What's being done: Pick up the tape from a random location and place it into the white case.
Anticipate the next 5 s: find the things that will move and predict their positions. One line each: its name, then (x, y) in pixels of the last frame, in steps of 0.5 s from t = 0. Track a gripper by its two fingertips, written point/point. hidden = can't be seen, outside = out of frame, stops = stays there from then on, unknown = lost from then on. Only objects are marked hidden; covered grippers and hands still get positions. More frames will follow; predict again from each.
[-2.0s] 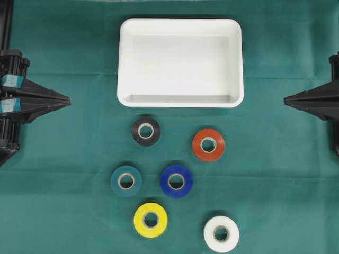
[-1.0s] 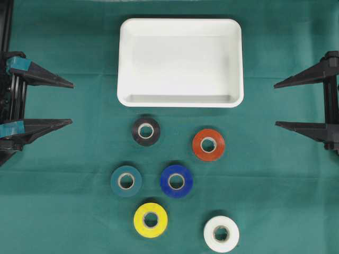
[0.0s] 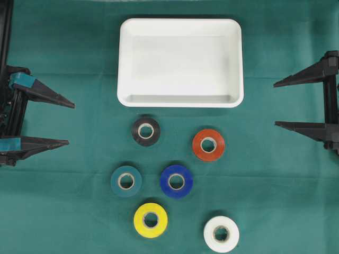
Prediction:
left gripper: (75, 106)/(69, 142) (102, 109)/(97, 145) (151, 114)/(147, 151) (187, 115)/(184, 155) (201, 113)/(198, 156) (215, 111)/(212, 158) (217, 111)/(213, 159) (215, 111)/(209, 160) (215, 113)/(209, 162) (216, 119)/(210, 169) (215, 122)/(210, 171)

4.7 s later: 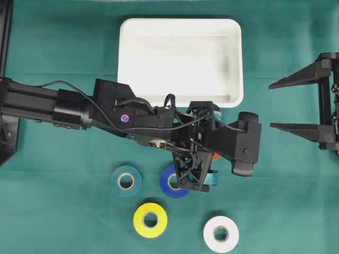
red tape roll: (208, 144) (208, 144) (208, 144) (208, 144) (208, 144) (208, 144) (208, 139) (208, 132) (207, 127) (206, 128) (204, 118)
left gripper: (216, 121)/(211, 171) (213, 123)/(209, 171) (211, 125)/(207, 171) (209, 126)/(206, 171) (209, 128)/(206, 164) (208, 129)/(205, 160) (208, 123)/(205, 156) (209, 115)/(205, 150) (209, 109)/(204, 146) (209, 109)/(203, 147) (205, 100)/(201, 137)

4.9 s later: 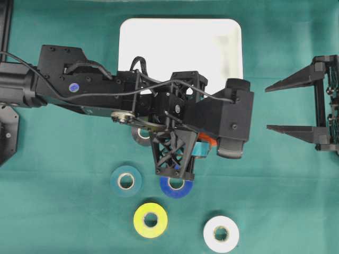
red tape roll: (206, 128) (197, 86) (187, 45) (185, 36) (184, 36) (184, 37) (183, 38) (181, 47) (177, 57) (176, 61) (177, 68)
left gripper: (208, 110)/(203, 147) (196, 68)/(195, 105) (185, 27)/(188, 62) (182, 18)/(186, 53) (181, 18)/(185, 53) (181, 19)/(185, 54) (180, 20)/(184, 55) (178, 30)/(183, 63) (174, 41)/(181, 71) (171, 40)/(180, 74) (169, 30)/(180, 76)

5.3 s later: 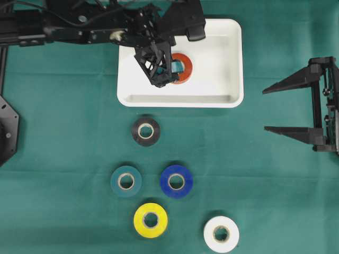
left gripper: (169, 20)/(179, 69) (176, 44)/(184, 95) (172, 63)/(178, 109) (136, 71)/(137, 105) (93, 71)/(94, 107) (77, 82)/(79, 116) stops
right gripper: (262, 92)/(264, 128) (262, 92)/(264, 128) (262, 92)/(264, 128) (263, 92)/(265, 128) (263, 92)/(265, 128) (262, 94)/(264, 129) (261, 95)/(263, 130) (262, 114)/(268, 150) (255, 121)/(262, 156) (213, 128)/(219, 163) (195, 132)/(201, 170)

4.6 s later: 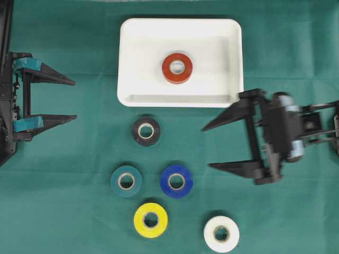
right gripper: (202, 130)/(208, 165) (193, 133)/(199, 172) (183, 136)/(189, 179) (174, 139)/(180, 186) (174, 138)/(180, 186) (173, 138)/(180, 186) (172, 139)/(179, 186) (171, 141)/(177, 185) (170, 144)/(177, 186) (170, 148)/(177, 188) (170, 153)/(176, 190)

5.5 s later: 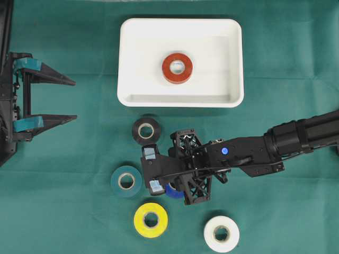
blue tape roll: (177, 182) (181, 180) (181, 176) (185, 171) (188, 166) (189, 166) (189, 160) (187, 120) (186, 72) (190, 40) (215, 39)
right gripper: (172, 158)/(179, 190) (176, 161)/(183, 189) (177, 155)/(184, 185) (182, 149)/(188, 181) (186, 144)/(192, 176) (186, 143)/(193, 176) (186, 138)/(192, 170) (187, 98)/(190, 132) (189, 52)/(187, 87) (196, 21)/(191, 56) (222, 20)/(215, 55)

